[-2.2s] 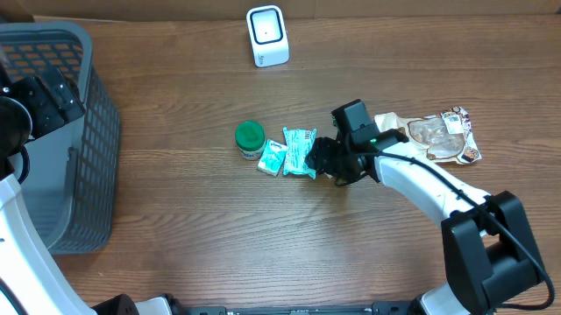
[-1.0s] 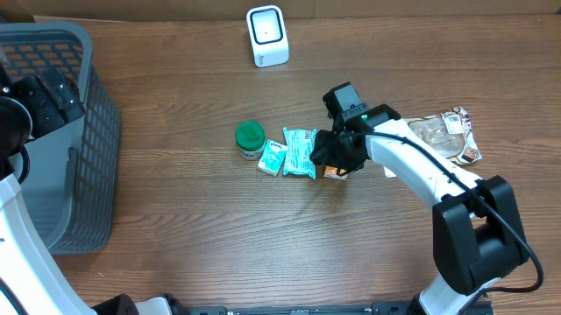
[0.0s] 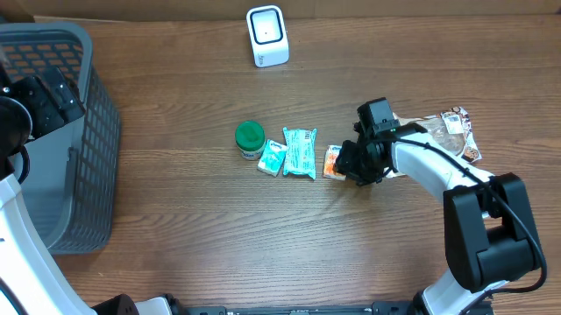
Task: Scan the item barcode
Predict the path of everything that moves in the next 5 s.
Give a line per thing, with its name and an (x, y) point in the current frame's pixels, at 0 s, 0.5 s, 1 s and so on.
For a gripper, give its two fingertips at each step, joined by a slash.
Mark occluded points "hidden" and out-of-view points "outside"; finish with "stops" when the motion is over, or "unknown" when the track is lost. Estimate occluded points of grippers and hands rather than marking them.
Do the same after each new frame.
orange tissue pack: (336, 163) (324, 157) (314, 147) (307, 135) (300, 122) (315, 120) hidden hidden (279, 25) (267, 24) (296, 47)
robot's right gripper: (335, 169)/(345, 173) (336, 173)/(336, 173) (302, 139)/(302, 139) (310, 127)/(310, 127) (309, 128)/(309, 128) (319, 147)/(319, 147) (322, 27)/(322, 27) (295, 24)/(295, 24) (277, 36)/(277, 36) (279, 34)/(279, 34) (288, 55)/(289, 55)

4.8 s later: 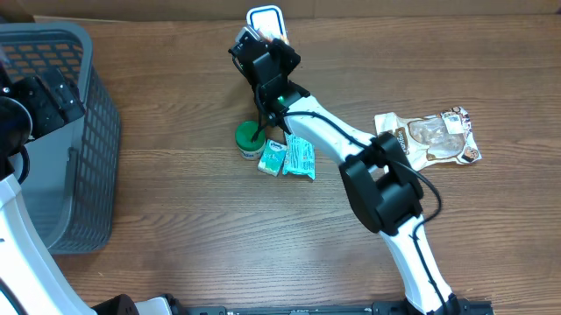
orange tissue pack: (273, 37) (344, 66) (407, 140) (399, 191) (399, 191) (399, 191) hidden hidden (399, 191) stops
large teal wipes packet: (300, 153) (300, 153) (300, 153) (300, 153) (300, 153) (300, 153) (300, 153) (303, 149) (306, 145) (302, 144) (289, 145)
small teal tissue pack: (273, 157) (273, 157) (273, 157) (273, 157) (273, 157) (273, 157) (272, 157) (270, 162) (268, 167) (265, 171) (260, 176)
robot's right gripper: (283, 47)/(283, 47) (368, 99)/(368, 99) (412, 141)/(419, 144) (359, 137)/(379, 144) (293, 161)/(293, 161) (284, 164)/(285, 164) (281, 165)/(281, 165) (309, 168)/(309, 168) (326, 152)/(343, 159) (323, 137)/(340, 142) (308, 142)/(321, 146)

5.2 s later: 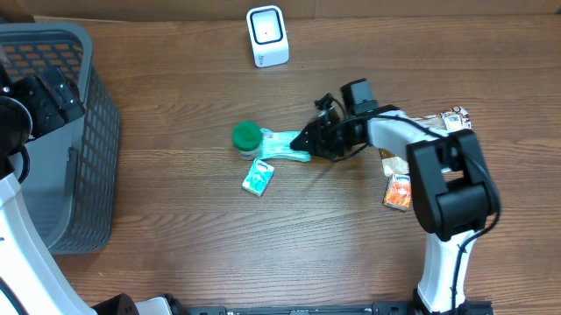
large teal wipes packet: (284, 145) (272, 147) (293, 134) (308, 123) (318, 126) hidden hidden hidden (271, 18) (271, 41) (270, 63)
green-lidded jar: (247, 140) (230, 141) stops
robot's right gripper: (291, 148)/(300, 150) (287, 151)/(287, 152) (310, 133)/(311, 133) (325, 129)/(325, 129) (325, 142)/(325, 142) (309, 84)/(310, 84) (291, 3)/(292, 3) (280, 17)/(281, 16) (282, 22)/(282, 22) (285, 26)/(285, 25) (266, 45)/(267, 44)

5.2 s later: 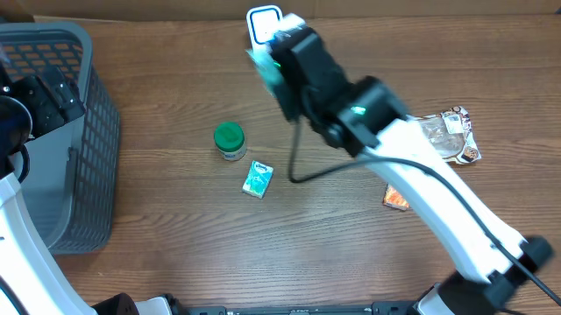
large teal wipes packet: (270, 72) (361, 132) (378, 159) stops
small teal tissue pack: (258, 179) (258, 179) (258, 179) (258, 179) (258, 179) hidden (273, 165) stops
robot's right gripper: (300, 83)/(301, 82) (377, 134)/(378, 134) (361, 142)/(383, 148) (279, 156)/(283, 156) (239, 179)/(239, 179) (247, 192)/(247, 192) (273, 181)/(273, 181) (277, 154)/(282, 154) (288, 152)/(297, 152) (289, 157)/(297, 157) (288, 160)/(297, 159)

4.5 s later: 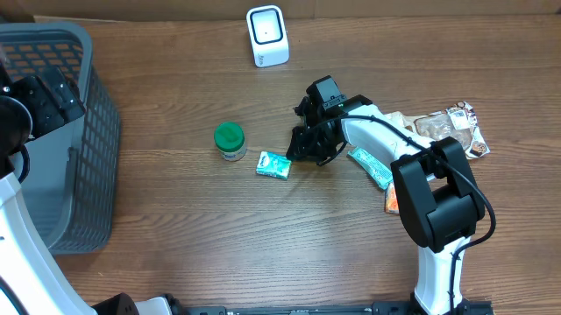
small teal tissue pack: (273, 165) (272, 166) (271, 166) (271, 167) (272, 164) (281, 142) (296, 126) (304, 119) (308, 114) (311, 113) (313, 106)
robot's right gripper: (289, 157)/(297, 157) (288, 160)/(297, 159) (282, 164)/(291, 162) (283, 168)/(292, 167) (280, 169)/(280, 169) (290, 153)/(291, 153) (322, 128)/(322, 128) (322, 128)/(322, 128) (329, 124)/(329, 124) (330, 125)/(330, 125) (329, 134)/(329, 134)

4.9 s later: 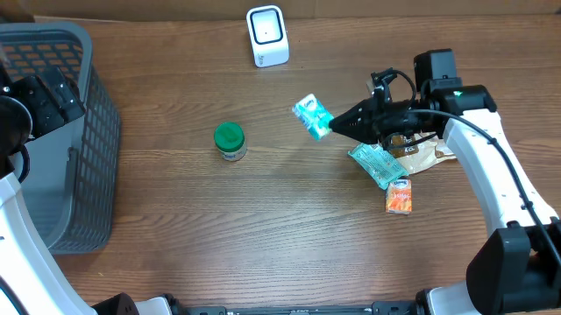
small teal tissue pack: (313, 116) (311, 66) (309, 15) (274, 4) (261, 23) (252, 47) (244, 72) (281, 107) (345, 138) hidden hidden
robot's right gripper: (331, 128)/(331, 128) (325, 161)/(326, 161) (327, 38)/(327, 38) (290, 25)/(291, 25) (277, 38)/(278, 38) (273, 39)/(273, 39) (250, 58)/(250, 58) (304, 129)/(304, 129) (389, 155)/(391, 156) (332, 143)/(373, 149) (216, 147)/(255, 131)

